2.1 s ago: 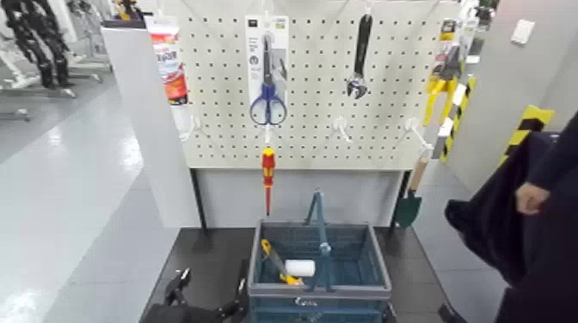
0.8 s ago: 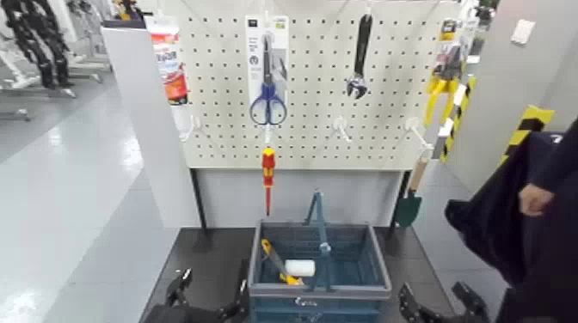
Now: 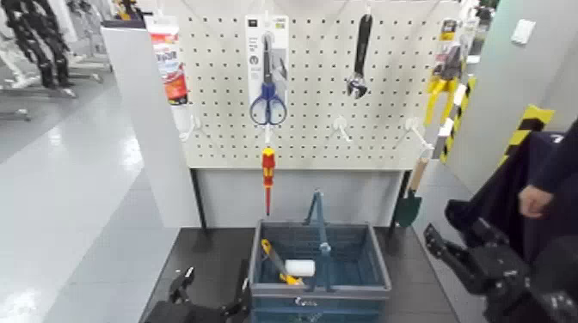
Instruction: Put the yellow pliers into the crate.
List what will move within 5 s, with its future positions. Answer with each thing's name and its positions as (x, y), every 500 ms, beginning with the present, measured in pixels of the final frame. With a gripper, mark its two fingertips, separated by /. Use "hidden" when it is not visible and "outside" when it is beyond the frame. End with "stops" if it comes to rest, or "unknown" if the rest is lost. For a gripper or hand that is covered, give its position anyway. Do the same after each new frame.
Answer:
robot's left gripper: (194, 275)/(248, 285) (197, 274)/(250, 284) (199, 272)/(252, 283) (202, 271)/(254, 283) (204, 270)/(256, 282) (205, 269)/(257, 281) (208, 267)/(260, 280) (210, 266)/(261, 279) stops
robot's right gripper: (428, 231)/(477, 225) (444, 193)/(493, 185) (456, 164)/(503, 153) (462, 136)/(507, 124) (464, 115)/(505, 102) (461, 101)/(496, 89) (454, 86)/(483, 75) (452, 77)/(477, 64) (443, 75)/(464, 63) (435, 68)/(448, 61) (435, 58)/(436, 57)

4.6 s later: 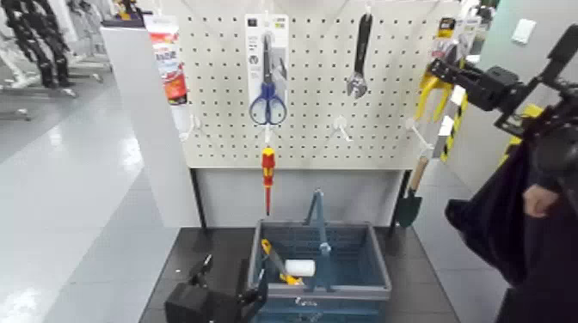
yellow pliers with packaging: (444, 68) (449, 64) (457, 53) (458, 44) (437, 63) (406, 102) (379, 140) (365, 177) (355, 209) (349, 234) (343, 259)
robot's right gripper: (434, 66)/(444, 61) (435, 58)/(436, 57) (440, 43)/(441, 42) (448, 28)/(450, 27) (416, 49)/(417, 48) (380, 93)/(382, 92) (363, 134)/(364, 133) (350, 171)/(351, 170) (339, 202)/(340, 201) (338, 212)/(340, 211) (337, 219)/(341, 215)

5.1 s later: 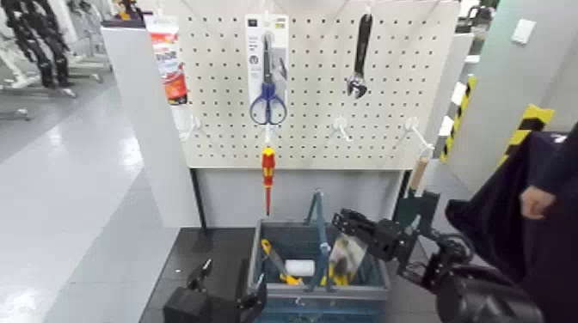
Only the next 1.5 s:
yellow pliers with packaging: (342, 264) (313, 268) (301, 270) (301, 270)
robot's right gripper: (336, 220)/(342, 215) (337, 222)/(350, 212) (362, 209)/(383, 199) (384, 251)/(416, 242)

